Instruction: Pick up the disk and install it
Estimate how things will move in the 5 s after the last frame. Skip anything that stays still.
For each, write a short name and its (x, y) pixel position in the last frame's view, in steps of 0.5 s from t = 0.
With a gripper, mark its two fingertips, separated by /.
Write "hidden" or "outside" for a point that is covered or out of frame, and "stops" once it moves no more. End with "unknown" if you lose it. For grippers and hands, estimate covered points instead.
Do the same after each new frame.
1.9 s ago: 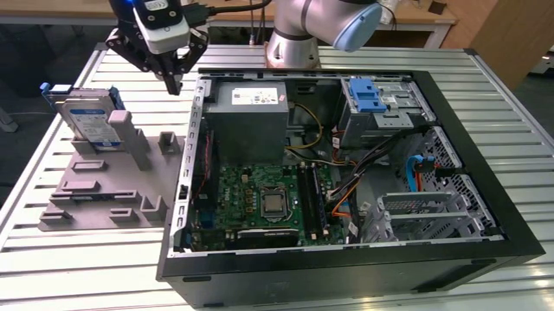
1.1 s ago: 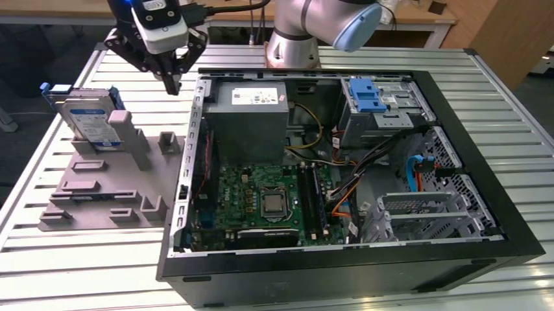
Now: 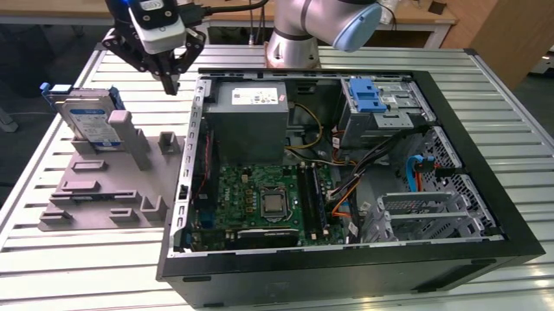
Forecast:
gripper: (168, 93)/(168, 93) (168, 93)/(167, 93) (167, 93)/(167, 93) (166, 93)/(165, 93) (164, 93)/(164, 93) (163, 93)/(163, 93) (162, 93)/(162, 93) (158, 92)/(158, 92) (153, 91)/(153, 91) stops

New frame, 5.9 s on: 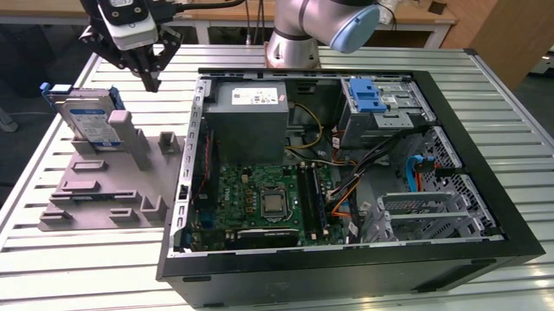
gripper: (149, 91)/(149, 91) (148, 91)/(148, 91) (148, 91)/(147, 91) (147, 91)/(147, 91) (146, 91)/(146, 91) (146, 92)/(145, 92) (145, 92)/(145, 92) (144, 92)/(144, 92) (143, 92)/(143, 92) (141, 91)/(141, 91) (138, 90)/(138, 90)

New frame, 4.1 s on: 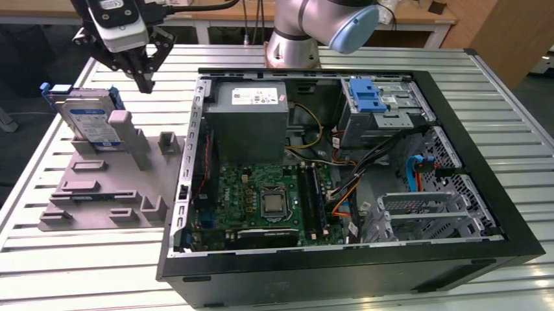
gripper: (143, 92)/(143, 92) (141, 91)/(140, 91) (137, 90)/(137, 90) (134, 89)/(133, 89) (133, 83)/(133, 83) (123, 81)/(122, 81) (108, 81)/(108, 81) (97, 82)/(96, 82) (90, 83)/(90, 83) (76, 84)/(76, 84) (62, 84)/(62, 84)

